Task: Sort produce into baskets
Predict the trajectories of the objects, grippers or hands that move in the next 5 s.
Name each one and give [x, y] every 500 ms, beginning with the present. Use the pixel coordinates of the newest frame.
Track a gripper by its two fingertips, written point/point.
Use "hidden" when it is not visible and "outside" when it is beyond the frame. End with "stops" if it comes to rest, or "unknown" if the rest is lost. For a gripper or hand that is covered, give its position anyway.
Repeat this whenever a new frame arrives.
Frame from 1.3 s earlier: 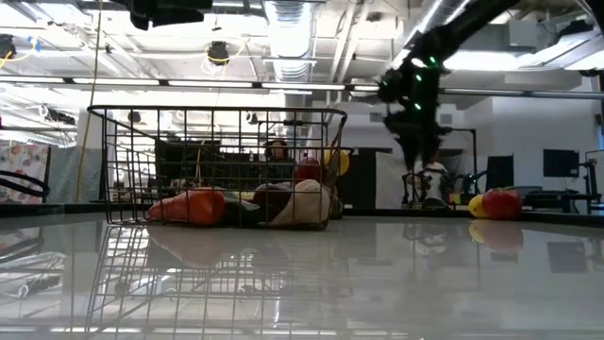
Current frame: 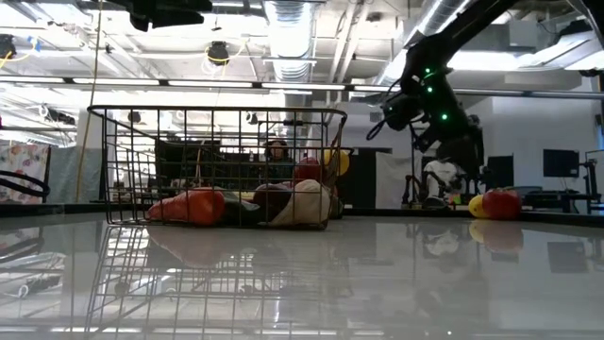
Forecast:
red mango: [501, 204] [495, 204] [489, 203] [482, 203] [484, 204] [487, 205] [490, 205] [497, 206] [445, 182] [356, 141] [289, 138]
robot's right gripper: [480, 179]/[484, 163] [487, 198]/[500, 183] [487, 202]/[500, 191] [462, 178]/[474, 167] [474, 196]/[493, 184] [472, 187]/[490, 183] [470, 184]/[482, 179] [492, 213]/[503, 205] [448, 170]/[456, 172] [318, 78]/[333, 89] [294, 107]/[309, 120]

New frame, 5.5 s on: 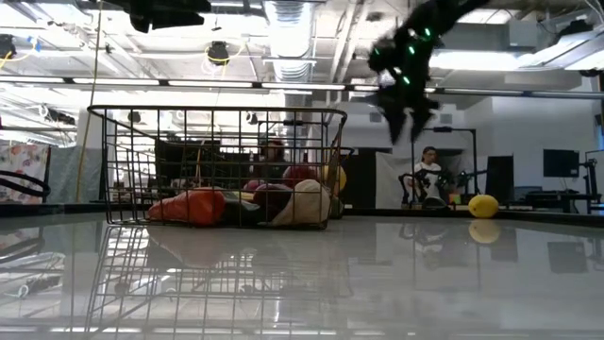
yellow lemon: [483, 206] [483, 206] [480, 206] [473, 206] [452, 207] [443, 206] [447, 206] [418, 190] [350, 149] [320, 153] [330, 181]
robot's left gripper: [204, 21]/[212, 10] [205, 20]/[212, 9] [205, 19]/[212, 8] [205, 19]/[212, 8] [205, 19]/[212, 7] [205, 23]/[211, 11] [205, 23]/[211, 12] [204, 23]/[211, 13] [204, 18]/[212, 7] [210, 1]/outside [209, 15]/[212, 2]
robot's right gripper: [389, 143]/[408, 141] [444, 179]/[470, 171] [460, 204]/[482, 191] [459, 205]/[483, 196] [437, 179]/[456, 172] [426, 201]/[448, 192] [432, 215]/[452, 207] [435, 209]/[448, 204] [338, 119]/[350, 125] [291, 108]/[305, 118] [320, 82]/[332, 94]

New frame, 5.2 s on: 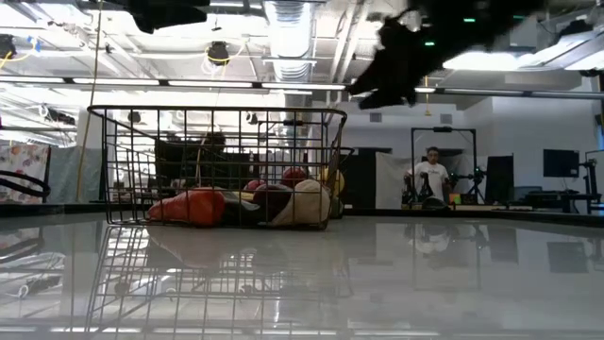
robot's left gripper: [207, 17]/[211, 4] [204, 57]/[209, 42] [180, 63]/[183, 46] [178, 79]/[179, 68] [167, 90]/[164, 81] [158, 101]/[155, 86] stops
robot's right gripper: [347, 92]/[357, 107] [413, 85]/[418, 106] [446, 105]/[445, 125] [456, 111]/[454, 131] [455, 112]/[455, 131] [456, 122]/[457, 139] stops

